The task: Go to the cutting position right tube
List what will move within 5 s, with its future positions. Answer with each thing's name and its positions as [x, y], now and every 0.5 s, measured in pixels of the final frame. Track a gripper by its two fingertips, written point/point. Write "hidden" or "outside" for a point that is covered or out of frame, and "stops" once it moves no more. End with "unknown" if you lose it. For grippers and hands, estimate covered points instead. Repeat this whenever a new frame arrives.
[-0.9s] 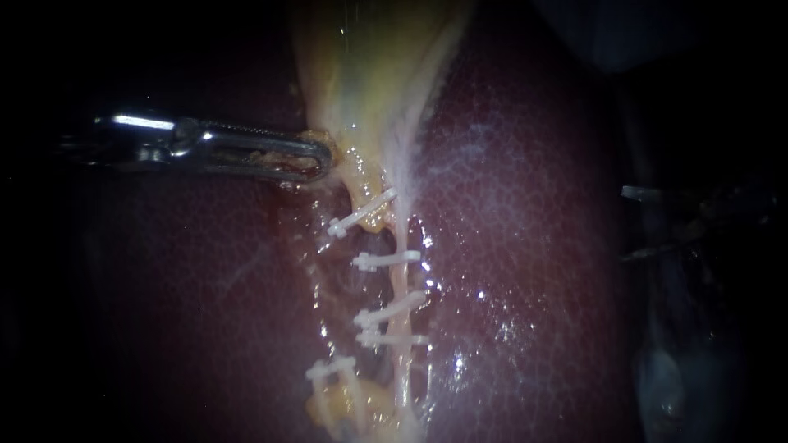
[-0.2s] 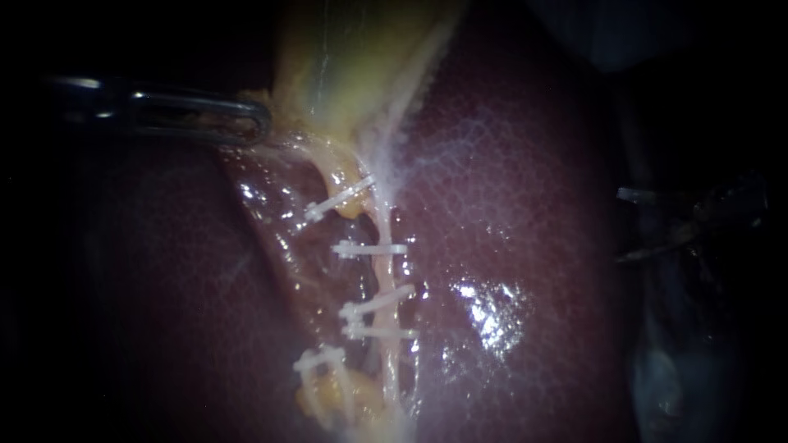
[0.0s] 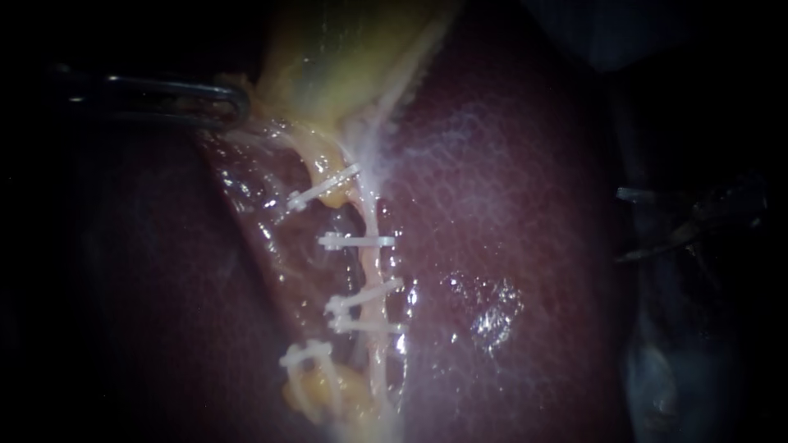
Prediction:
pale pink tube with white clips: [373, 287] [371, 284] [372, 285] [375, 288] [376, 288] [376, 289] [376, 289] [375, 289] [371, 290] [361, 291] [350, 292]
right gripper: [617, 193]/[614, 260] [601, 197]/[600, 265] [539, 223]/[540, 285] [483, 235]/[485, 294] [444, 247]/[441, 297] [410, 260]/[401, 299] [387, 267]/[369, 297] [373, 263]/[356, 288] [337, 262]/[345, 295] [301, 268]/[339, 307] [275, 282]/[319, 325]

